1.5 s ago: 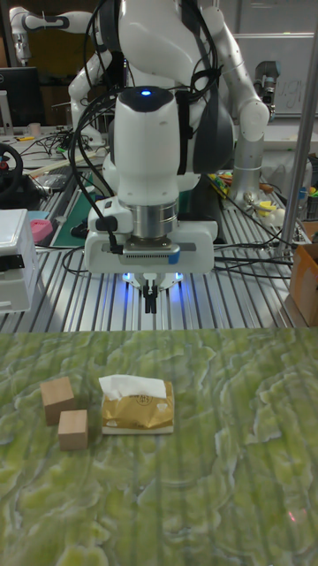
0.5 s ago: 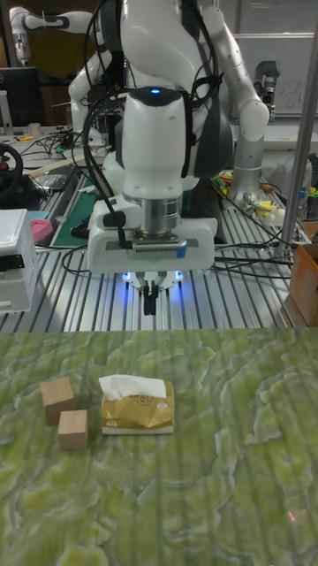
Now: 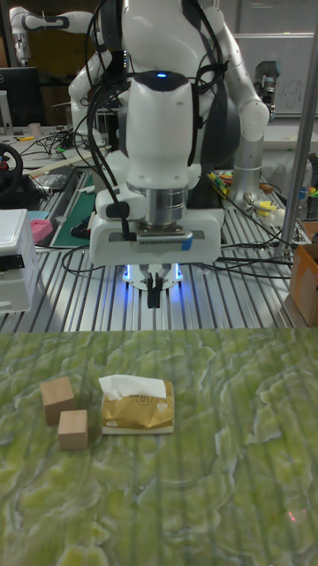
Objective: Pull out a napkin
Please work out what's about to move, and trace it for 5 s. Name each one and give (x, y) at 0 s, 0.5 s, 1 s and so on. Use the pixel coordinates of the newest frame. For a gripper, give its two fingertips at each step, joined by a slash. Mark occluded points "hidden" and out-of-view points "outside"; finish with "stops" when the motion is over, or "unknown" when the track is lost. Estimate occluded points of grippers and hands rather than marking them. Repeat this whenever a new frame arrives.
robot gripper: (151, 307)/(157, 307) (149, 311)/(155, 311) (148, 316)/(154, 316) (144, 316)/(157, 316) (140, 316)/(161, 316) (136, 316)/(164, 317) (132, 316)/(168, 317) (129, 316)/(171, 317) (125, 316)/(174, 317) (125, 326)/(177, 327) (126, 344)/(176, 345)

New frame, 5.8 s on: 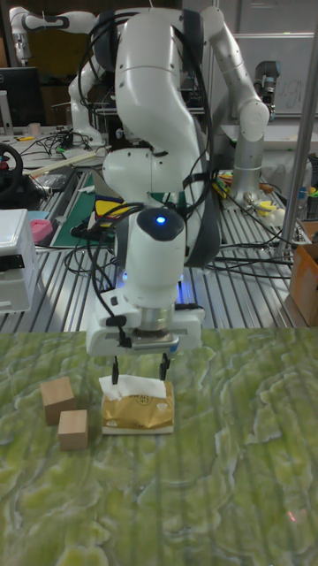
white paper napkin: (133, 388) (133, 388) (133, 388) (133, 388) (133, 388) (133, 388) (133, 388) (133, 386) (133, 384) (133, 381) (134, 374)
robot gripper: (115, 383)/(162, 380) (113, 387)/(160, 382) (114, 389)/(161, 384) (116, 390)/(163, 386) (117, 390)/(163, 386) (117, 390)/(163, 386) (126, 389)/(154, 386) (131, 386)/(149, 384) (135, 383)/(145, 381) (137, 377)/(143, 377) (137, 366)/(143, 365)

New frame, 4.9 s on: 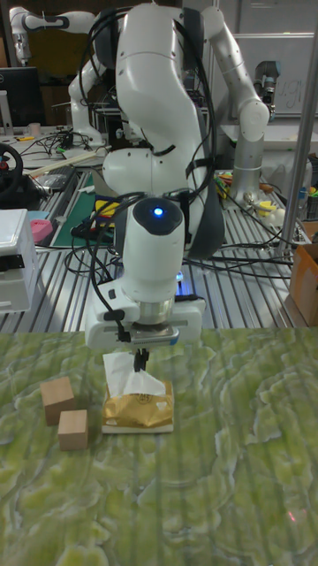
white paper napkin: (133, 378) (137, 363) (141, 349) (152, 324) (167, 313) (179, 313) (187, 331) (194, 350) (201, 368) (208, 386) (213, 397)
robot gripper: (137, 371)/(143, 371) (138, 346)/(144, 346) (142, 323)/(148, 323) (153, 298)/(160, 298) (169, 288)/(175, 288) (179, 284)/(189, 285) (179, 289)/(199, 291) (180, 293)/(208, 298) (180, 298)/(218, 304) (181, 303)/(228, 310) (183, 307)/(236, 315)

